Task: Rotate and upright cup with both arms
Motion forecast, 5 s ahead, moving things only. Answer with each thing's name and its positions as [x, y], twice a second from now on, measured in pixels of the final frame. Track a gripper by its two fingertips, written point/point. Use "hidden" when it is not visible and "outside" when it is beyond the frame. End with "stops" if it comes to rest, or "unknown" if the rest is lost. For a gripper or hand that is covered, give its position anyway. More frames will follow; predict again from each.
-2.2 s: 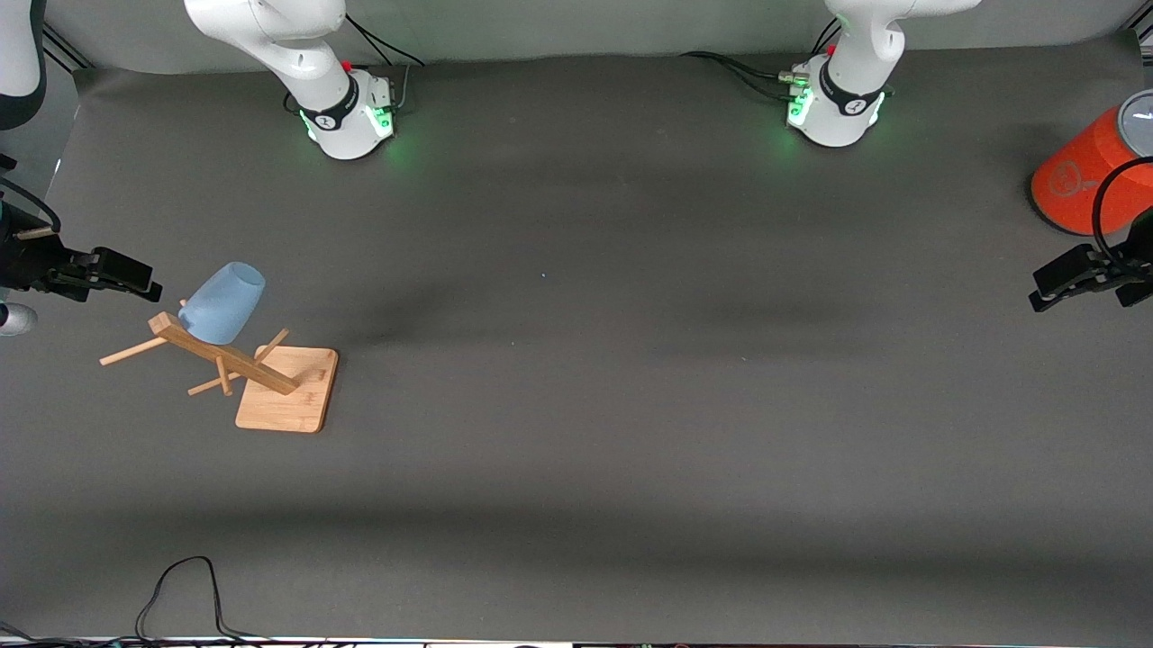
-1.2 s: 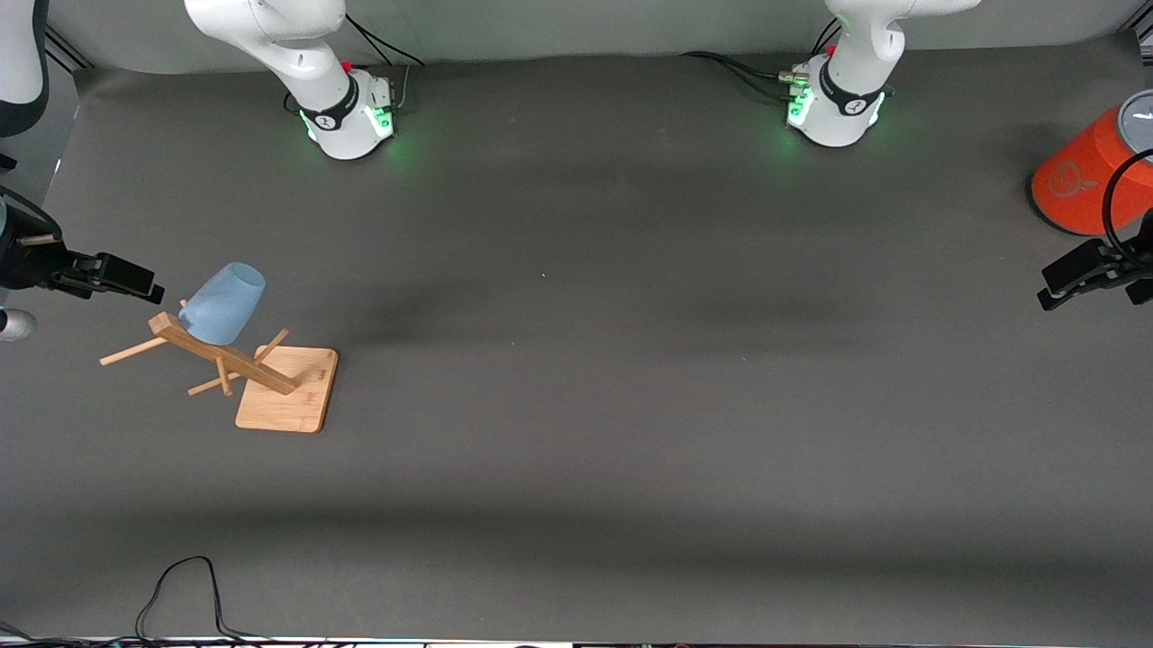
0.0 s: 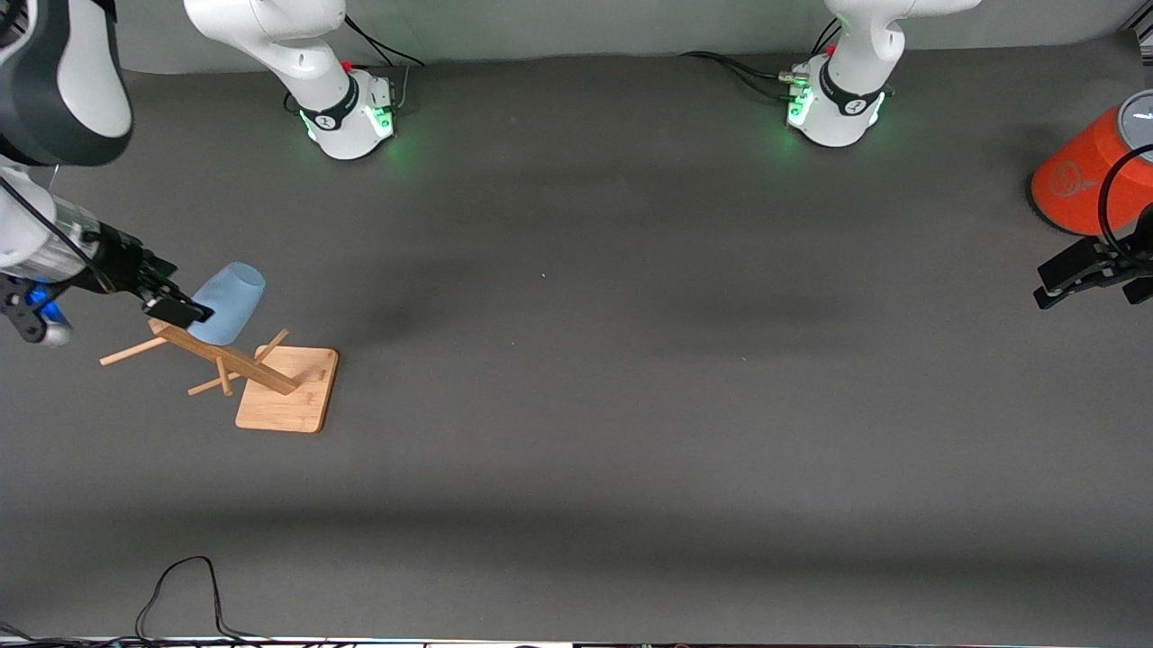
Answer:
light blue plastic cup: [223, 302] [223, 302] [223, 302] [264, 288] [337, 261] [411, 233] [503, 236] [601, 252] [624, 279] [633, 299] [634, 309]
robot's left gripper: [1042, 302]/[1125, 297] [1040, 301]/[1123, 296] [1039, 300]/[1122, 295] [1039, 300]/[1122, 295] [1039, 300]/[1122, 295] [1039, 299]/[1122, 295] [1037, 299]/[1120, 294] [1031, 289]/[1112, 285] [1029, 289]/[1111, 285] [1019, 288]/[1101, 285] [1016, 284]/[1098, 281]
robot's right gripper: [171, 273]/[206, 314] [202, 288]/[233, 327] [213, 291]/[239, 323] [214, 285]/[240, 318] [261, 251]/[290, 283] [366, 217]/[392, 253] [516, 210]/[525, 252] [594, 233]/[597, 272] [622, 263]/[622, 299] [627, 284]/[626, 318] [627, 285]/[626, 325]

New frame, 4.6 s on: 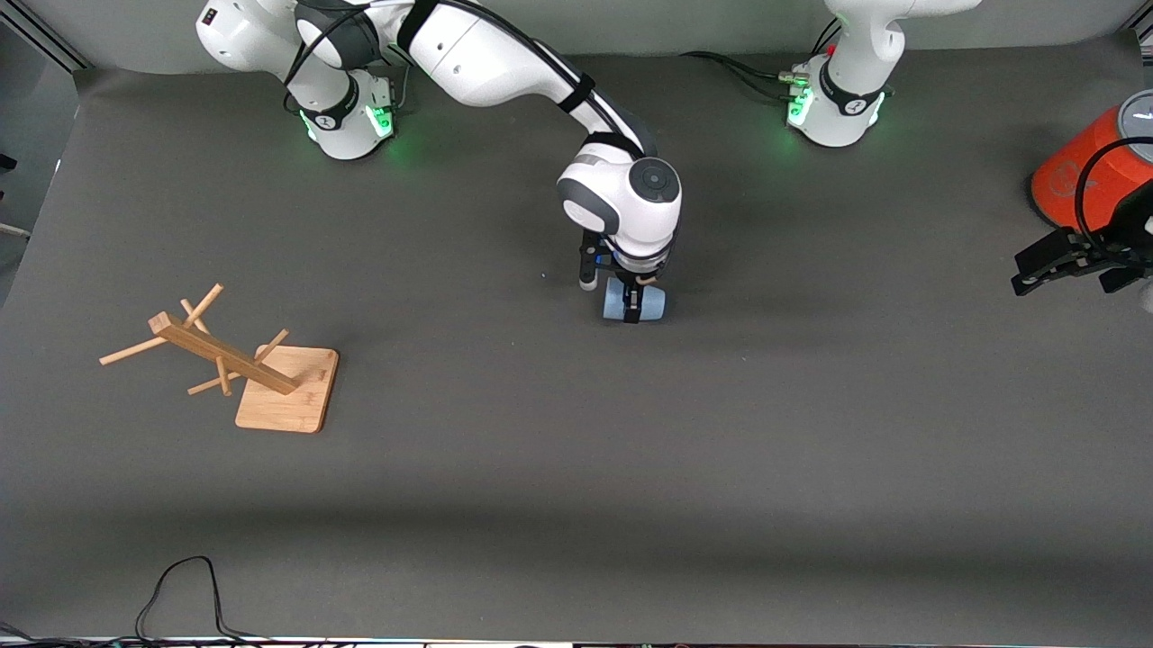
light blue plastic cup: [634, 302] [634, 311] [635, 321] [638, 329] [640, 331] [640, 331] [640, 331] [635, 335] [628, 340] hidden [603, 283]
robot's left gripper: [1019, 288]/[1101, 285] [1016, 283]/[1098, 281] [1016, 281]/[1097, 276] [959, 283]/[1032, 266] [750, 315]/[810, 290] [637, 333]/[683, 304] [593, 318]/[633, 292] [619, 325]/[640, 311] [629, 313]/[633, 311] [628, 296]/[632, 295] [628, 277]/[632, 277]
robot's right gripper: [629, 285]/[627, 319] [626, 287]/[626, 327] [615, 288]/[612, 332] [504, 238]/[510, 297] [243, 218]/[275, 276] [85, 240]/[138, 274] [51, 278]/[115, 287] [51, 298]/[120, 297] [69, 300]/[139, 297] stops

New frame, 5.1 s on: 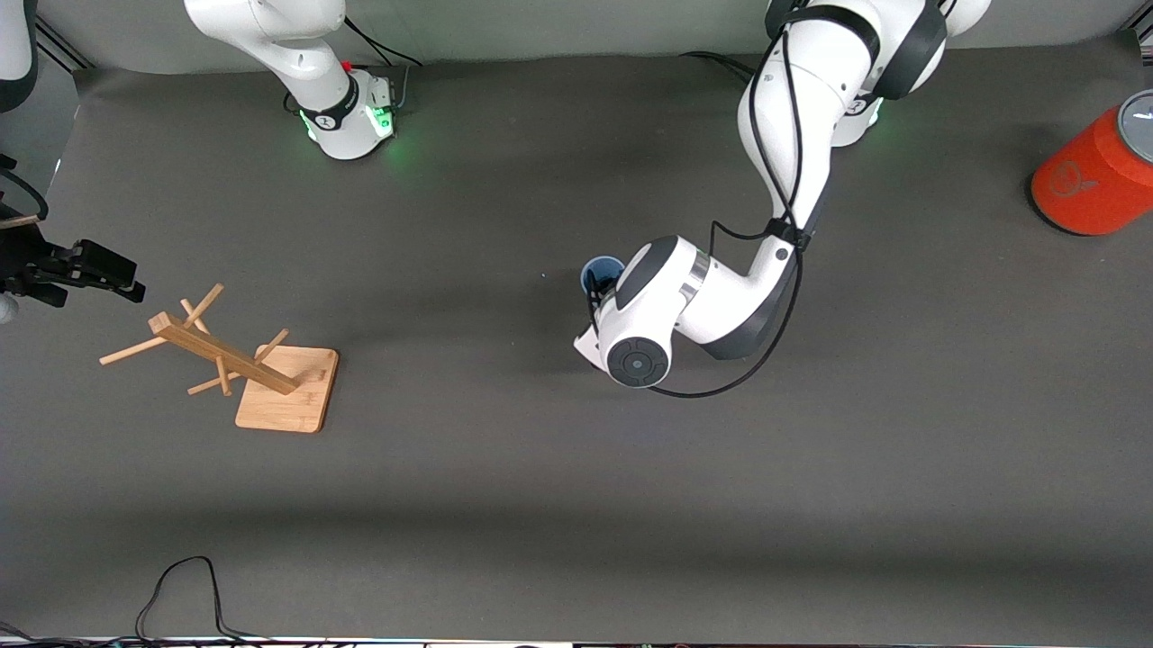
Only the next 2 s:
robot's left gripper: [622, 275]/[626, 274] [605, 276]/[614, 276] [582, 279]/[628, 276] [684, 355]/[743, 343] [906, 379]/[978, 366]

